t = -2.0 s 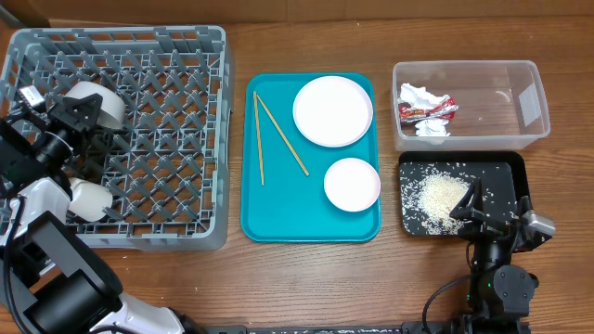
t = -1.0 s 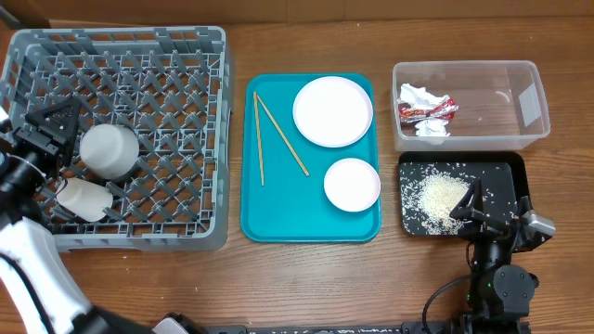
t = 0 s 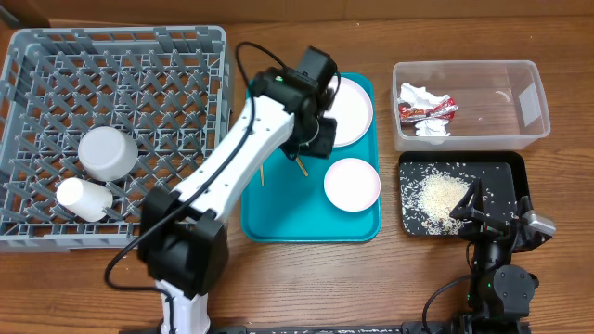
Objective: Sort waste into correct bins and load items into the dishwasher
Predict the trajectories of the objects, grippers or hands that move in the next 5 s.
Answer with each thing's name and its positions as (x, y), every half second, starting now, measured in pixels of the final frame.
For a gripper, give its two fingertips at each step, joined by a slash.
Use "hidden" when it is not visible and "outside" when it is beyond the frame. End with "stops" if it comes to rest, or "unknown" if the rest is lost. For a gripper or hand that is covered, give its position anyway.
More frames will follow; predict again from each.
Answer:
small pink bowl: (352, 185) (352, 185) (352, 185) (353, 175) (336, 158) (269, 81) (148, 51) (110, 68) (120, 96) (117, 85) (131, 72)
robot's left gripper: (309, 151)/(326, 153) (367, 180)/(384, 191) (370, 191)/(379, 199) (367, 192)/(372, 196) (366, 191)/(366, 191) (277, 65)/(277, 65) (141, 50)/(141, 50) (96, 73)/(96, 73) (113, 91)/(113, 91) (115, 84)/(115, 84) (124, 71)/(124, 71)

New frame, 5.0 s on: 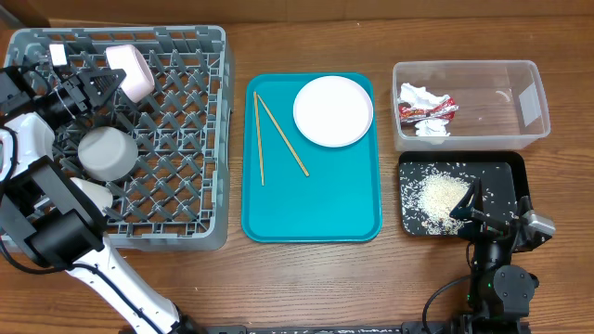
small pink bowl: (131, 72) (117, 81) (115, 94) hidden hidden (114, 99) hidden (115, 101) (115, 105) stops
robot's left gripper: (124, 71)/(124, 71) (108, 79)/(108, 79) (84, 92)/(79, 86) (38, 82)/(26, 69) (169, 78)/(211, 63) (149, 106)/(150, 106) (123, 128)/(123, 127) (114, 100)/(114, 100) (96, 111)/(98, 110) (77, 97)/(95, 85) (260, 97)/(290, 96)

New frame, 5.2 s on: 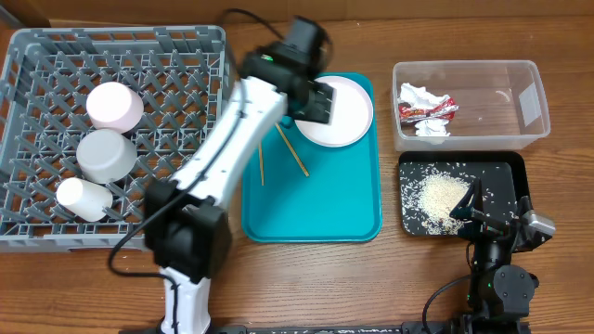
pale pink plate: (332, 111) (327, 108) (321, 104) (316, 100) (233, 99) (166, 96) (162, 91) (159, 86) (145, 103) (129, 126) (124, 133)
wooden chopstick: (282, 135) (274, 138) (265, 141) (257, 145) stops
robot's left gripper: (299, 109)/(330, 114) (335, 139)/(347, 157) (338, 152)/(339, 152) (346, 110)/(346, 110) (205, 77)/(205, 76) (172, 84)/(172, 84) (173, 83)/(173, 83) (169, 80)/(169, 80) (169, 88)/(169, 88) (137, 96)/(151, 81) (212, 82)/(255, 89)

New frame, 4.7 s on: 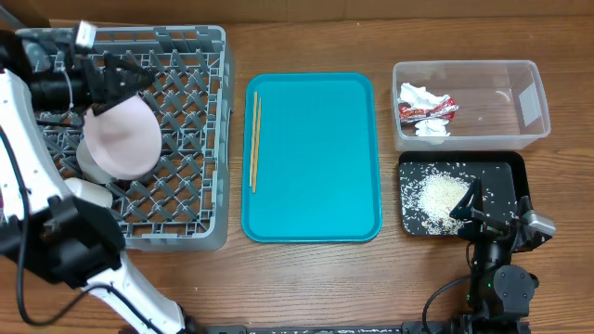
wooden chopstick: (257, 145) (257, 145) (257, 145) (257, 145) (257, 145) (264, 147) (241, 140) (192, 130) (186, 137) stops
robot's left gripper: (138, 89)/(157, 74) (248, 105)/(285, 105) (251, 147)/(281, 145) (260, 145)/(279, 146) (256, 140)/(280, 142) (270, 153)/(272, 153) (260, 134)/(260, 134) (168, 127)/(168, 126) (168, 131)/(180, 131) (204, 115)/(237, 117) (242, 141)/(263, 142)

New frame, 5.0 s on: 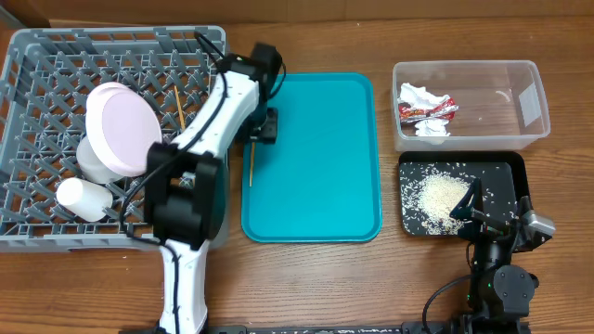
wooden chopstick: (253, 139) (253, 139) (255, 140) (262, 143) (215, 134) (172, 125) (177, 125) stops
robot's left gripper: (242, 141)/(263, 142) (248, 146)/(261, 146) (252, 145)/(267, 146) (263, 153)/(263, 153) (209, 108)/(209, 108) (171, 131)/(178, 130) (171, 134)/(190, 132) (125, 157)/(195, 151) (121, 204)/(192, 202) (81, 145)/(159, 139) (88, 166)/(164, 164)

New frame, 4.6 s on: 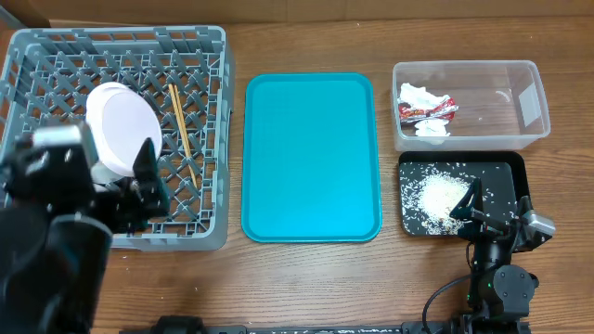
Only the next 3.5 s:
robot's left gripper: (71, 148)/(150, 142) (99, 175)/(171, 173) (134, 189)/(194, 188) (161, 188)/(214, 193) (167, 193)/(218, 198) stops

